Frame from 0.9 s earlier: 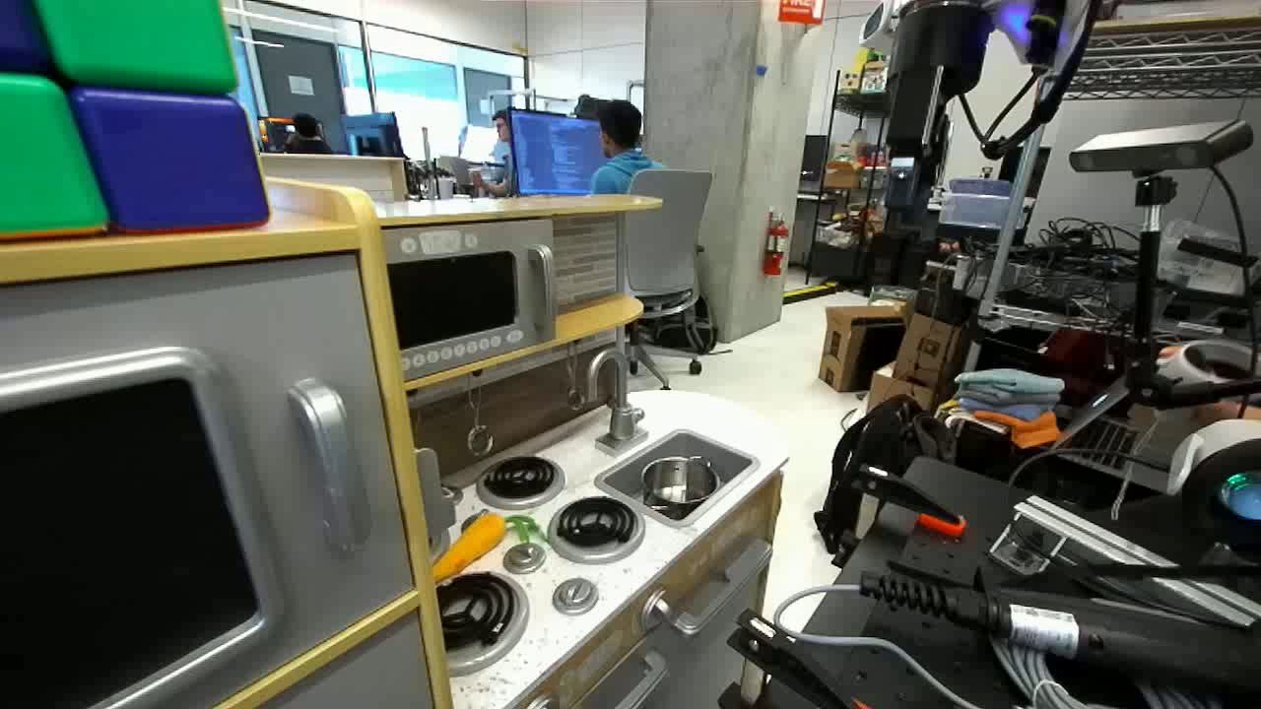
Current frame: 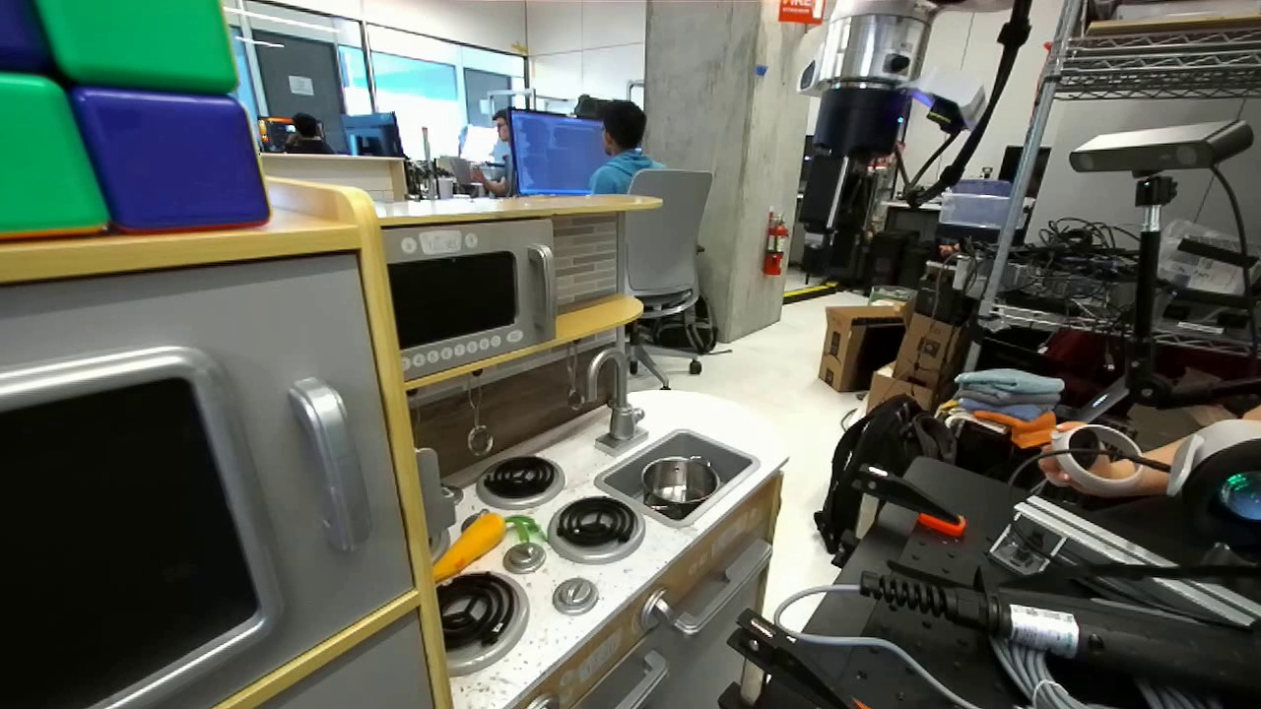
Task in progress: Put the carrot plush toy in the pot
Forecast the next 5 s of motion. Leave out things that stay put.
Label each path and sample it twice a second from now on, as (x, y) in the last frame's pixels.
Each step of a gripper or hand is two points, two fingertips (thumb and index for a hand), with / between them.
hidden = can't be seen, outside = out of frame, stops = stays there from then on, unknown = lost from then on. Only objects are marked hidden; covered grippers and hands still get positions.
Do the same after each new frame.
human operator hand: (1072, 439)/(1040, 461) (1065, 437)/(1031, 465) (1227, 265)/(1203, 296) (1162, 335)/(1124, 346) (1091, 385)/(1065, 405) (1160, 345)/(1116, 356) (1186, 370)/(1147, 382) (1182, 398)/(1136, 412) (1174, 432)/(1131, 447) (1157, 438)/(1115, 453) (1143, 439)/(1101, 455)
gripper: (839, 268)/(815, 274) (783, 298)/(750, 309) (758, 297)/(727, 302) (734, 311)/(684, 317) (681, 393)/(615, 395) (627, 448)/(560, 438) (628, 454)/(562, 444) (612, 497)/(547, 485) (571, 519)/(507, 500) (563, 539)/(505, 516) (550, 515)/(499, 485)

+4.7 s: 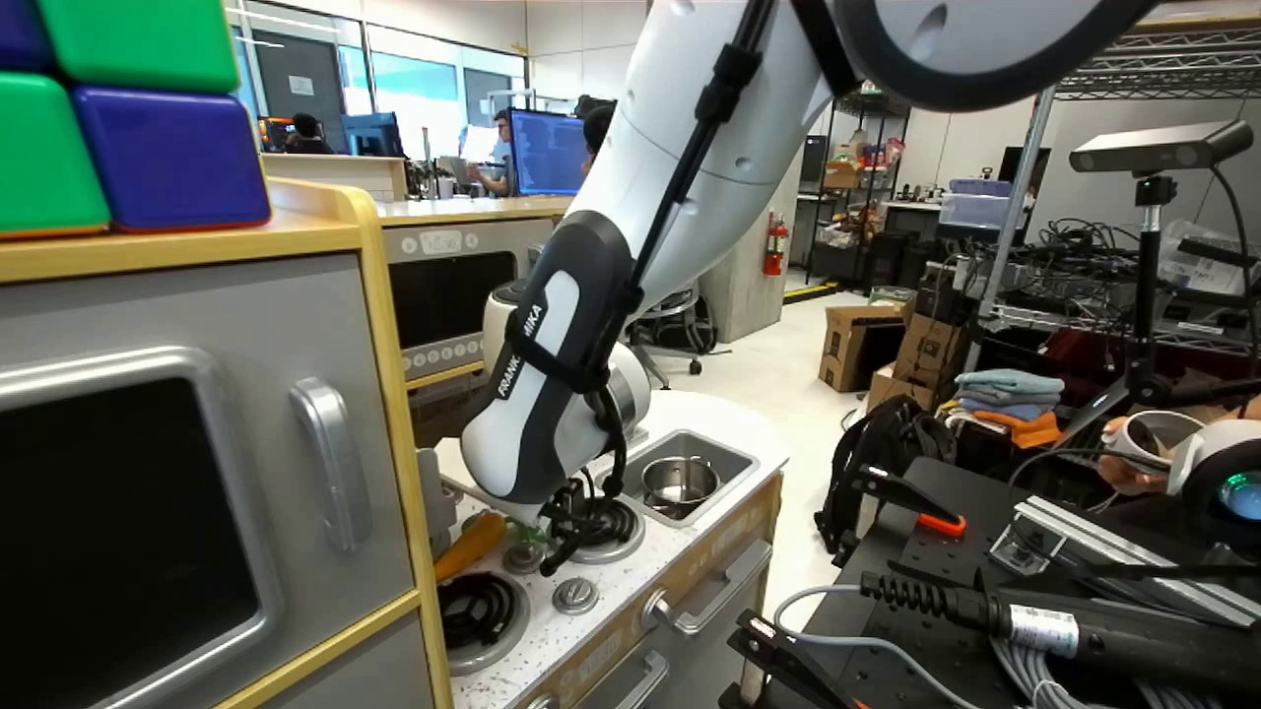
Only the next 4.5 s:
orange carrot plush toy: (479, 542) (479, 542) (479, 542) (479, 542) (479, 542) (477, 542) (529, 485) (631, 434) (681, 422) (686, 466)
human operator hand: (1147, 433)/(1103, 447) (1140, 443)/(1098, 461) (1134, 453)/(1094, 475) (1131, 459)/(1092, 484) (1131, 462)/(1092, 489) (1165, 406)/(1124, 432) (1195, 338)/(1158, 362) (1169, 338)/(1139, 359) (1169, 341)/(1136, 362) (1206, 290)/(1174, 313)
gripper: (556, 530)/(501, 504) (543, 511)/(495, 479) (518, 512)/(475, 474) (510, 532)/(470, 491) (499, 536)/(476, 509) (492, 532)/(485, 524) (530, 484)/(524, 479) (641, 426)/(636, 421) (701, 413)/(694, 407) (698, 422)/(671, 396)

